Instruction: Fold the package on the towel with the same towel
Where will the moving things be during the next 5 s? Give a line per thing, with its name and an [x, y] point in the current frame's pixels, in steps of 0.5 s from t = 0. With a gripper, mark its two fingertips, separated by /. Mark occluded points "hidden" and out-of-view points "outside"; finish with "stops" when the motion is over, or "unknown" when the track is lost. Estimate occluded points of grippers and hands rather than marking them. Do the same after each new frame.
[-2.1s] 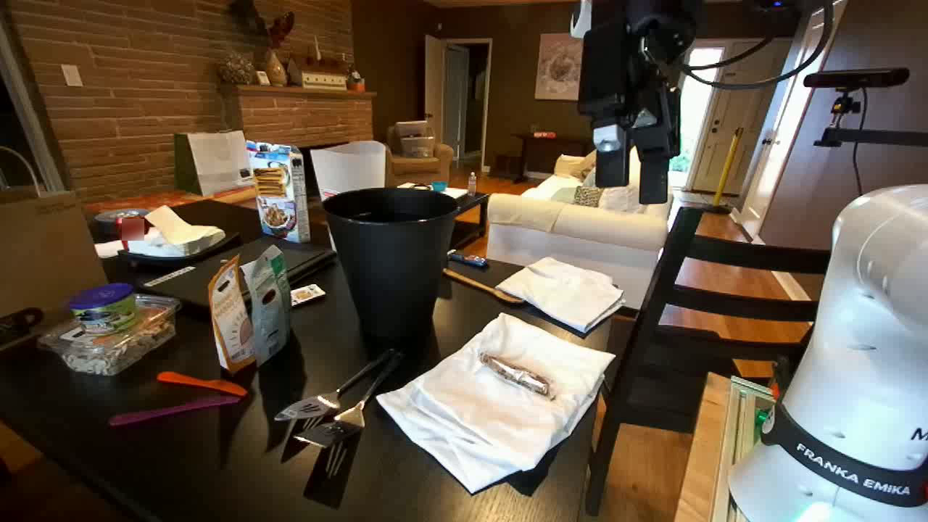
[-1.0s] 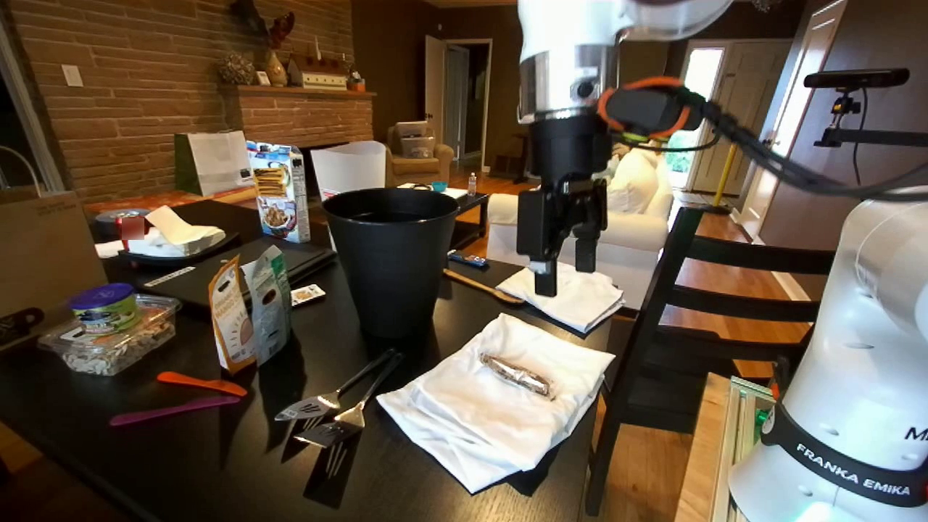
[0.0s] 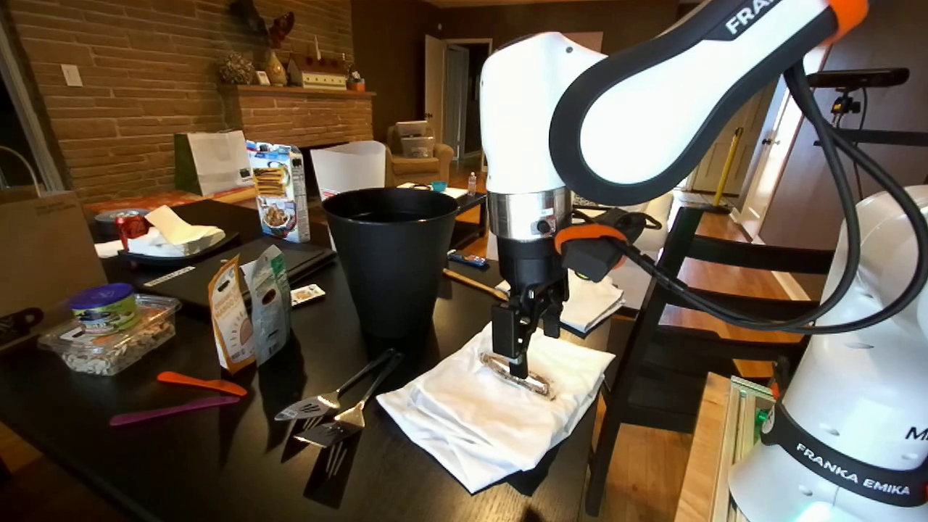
gripper: [550, 335]/[520, 372] [525, 352]/[497, 392] [510, 376]/[484, 418] [495, 387]/[467, 430] [482, 400]/[451, 443] [471, 408]/[437, 451] [465, 425]/[431, 466] [448, 442]/[433, 461] [446, 441]/[436, 453] [442, 444]/[441, 445] [438, 419]/[437, 421]

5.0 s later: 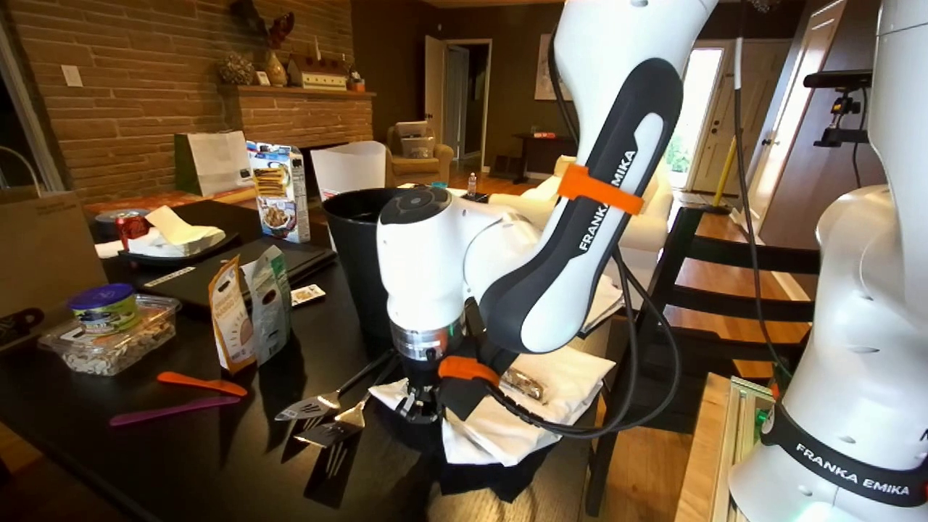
white towel: [496, 393] [505, 385] [515, 377] [519, 374] stops
gripper: [438, 419]/[437, 421] [461, 385]/[460, 386] [490, 359]/[489, 360] [511, 353]/[510, 354] [520, 356]/[519, 357] [526, 350]/[522, 354] [532, 336]/[512, 357] [544, 325]/[514, 356] [557, 317]/[531, 349] [563, 322]/[539, 355] [565, 317]/[541, 348]

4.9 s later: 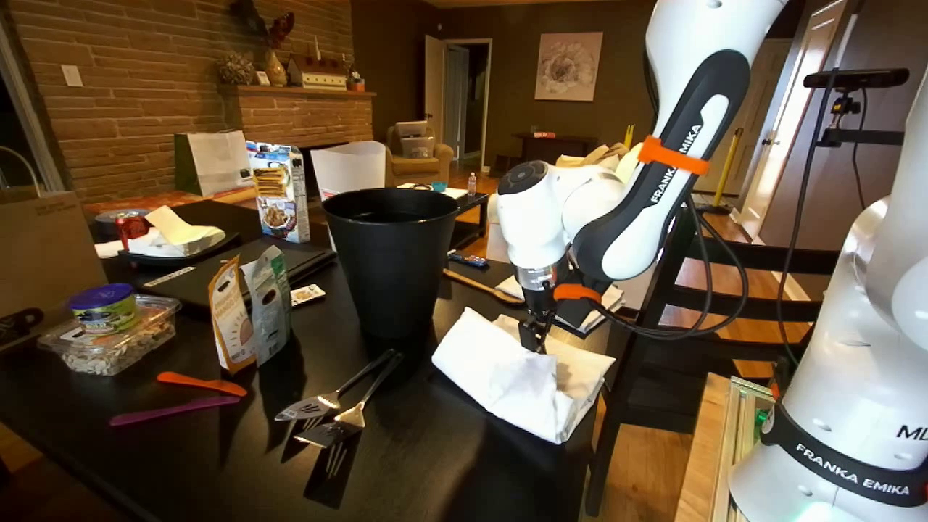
gripper: [565, 319]/[541, 351] [564, 308]/[538, 336] [564, 317]/[540, 345] [574, 323]/[550, 344] [569, 329]/[544, 345] [566, 333]/[541, 348] [564, 344]/[544, 355] [556, 342]/[550, 346] [554, 333]/[553, 334] [540, 324]/[540, 325] [529, 329]/[528, 330]

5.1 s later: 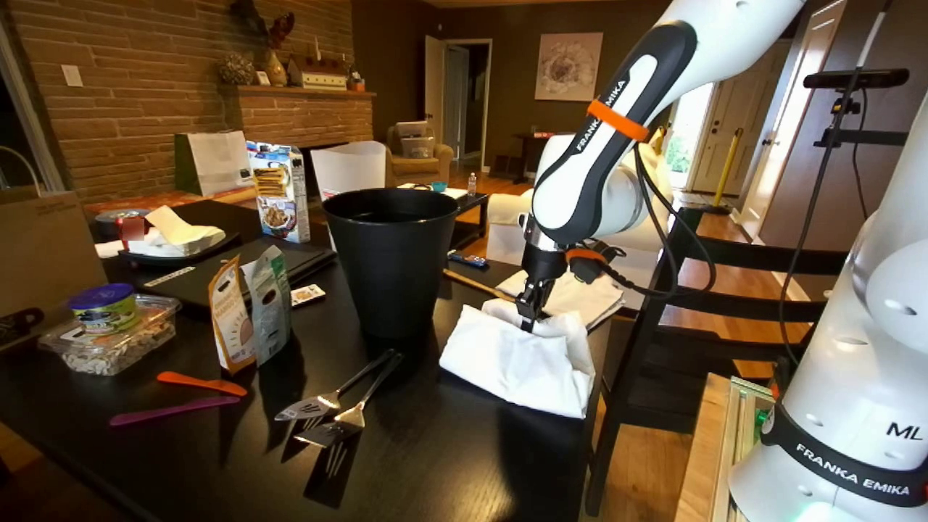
white towel: [519, 357] [515, 354] [516, 360] [520, 372] [526, 387] [528, 399] [528, 400] [526, 396] [523, 391] stops
gripper: [528, 328]/[527, 329] [522, 316]/[521, 317] [523, 329]/[522, 331] [526, 350]/[525, 351] [534, 383]/[534, 385] [533, 399]/[533, 401] [532, 400]/[530, 408] [530, 388]/[523, 413] [524, 376]/[511, 406] [524, 368]/[511, 397] [538, 352]/[524, 381]

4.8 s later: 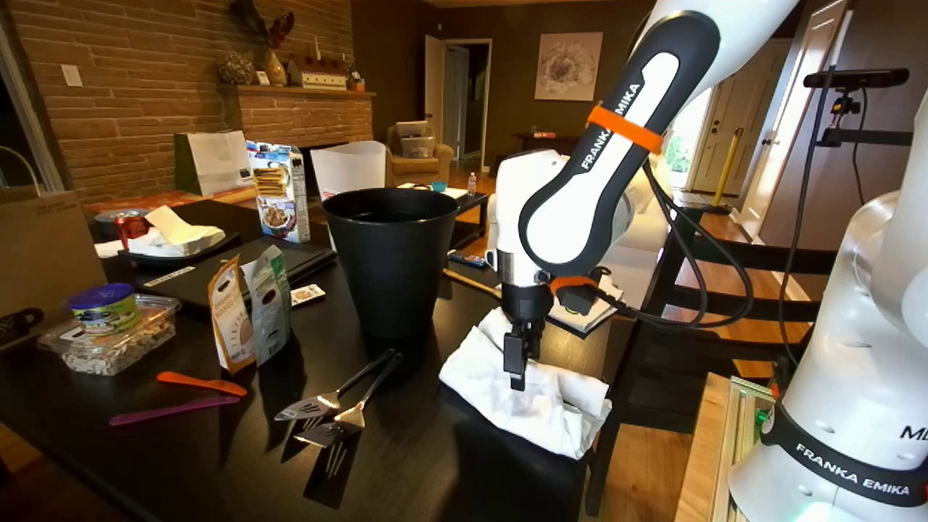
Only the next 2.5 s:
gripper: [532, 358]/[518, 387] [544, 345]/[528, 374] [542, 315]/[524, 341] [544, 277]/[525, 300] [543, 251]/[522, 272] [539, 230]/[517, 248]

